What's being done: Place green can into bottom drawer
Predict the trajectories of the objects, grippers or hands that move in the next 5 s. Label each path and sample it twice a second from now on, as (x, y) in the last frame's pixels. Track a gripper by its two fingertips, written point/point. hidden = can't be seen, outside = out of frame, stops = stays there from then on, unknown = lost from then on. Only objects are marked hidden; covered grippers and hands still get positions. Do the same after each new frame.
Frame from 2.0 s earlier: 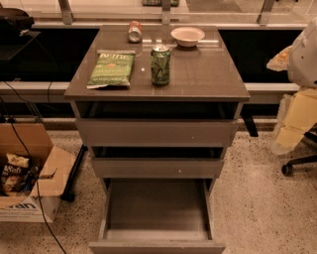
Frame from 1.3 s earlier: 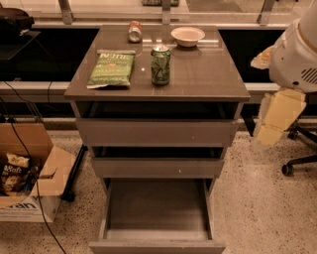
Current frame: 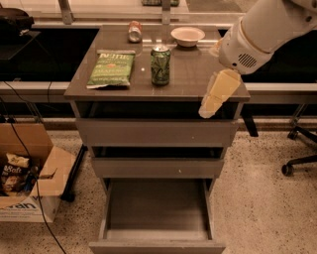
robot gripper: (204, 115)/(210, 51) (204, 114)/(211, 51) (206, 112)/(213, 49) (199, 107)/(210, 46) (191, 101)/(206, 44) (190, 100)/(205, 44) (184, 97)/(199, 43) (172, 93)/(189, 44) (160, 91)/(177, 46) (151, 86)/(165, 47) (146, 76)/(159, 48)

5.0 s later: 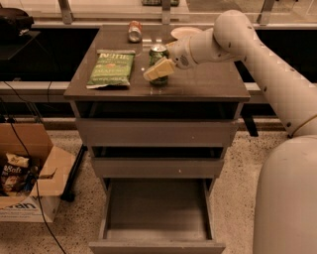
green soda can: (158, 64) (156, 64) (163, 66) (176, 71) (188, 75) (194, 109) (191, 136) (189, 142) (184, 159) (181, 175) (187, 189)
robot gripper: (146, 76)/(159, 48) (146, 70)/(157, 50) (154, 72)/(163, 51) (166, 78)/(175, 53) (178, 84)/(187, 54) (184, 118)/(192, 89) (182, 144)/(190, 119) (180, 149)/(188, 125) (175, 166)/(182, 143) (173, 181)/(181, 161) (180, 193)/(189, 176)

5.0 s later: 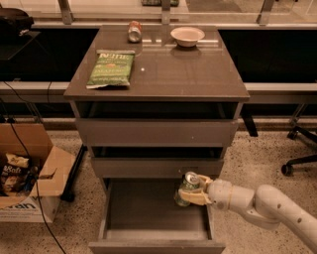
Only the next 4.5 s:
green soda can: (187, 189) (188, 194) (188, 199) (188, 202) (187, 202) (186, 201) (181, 200) (174, 200) (169, 202) (168, 206)
robot gripper: (180, 193)/(189, 176) (179, 198)/(189, 181) (180, 203)/(189, 187) (180, 207)/(188, 191) (179, 206)/(188, 191) (178, 205)/(187, 191) (173, 204)/(182, 190) (167, 205)/(174, 191) (162, 208)/(170, 193) (160, 211)/(170, 195)

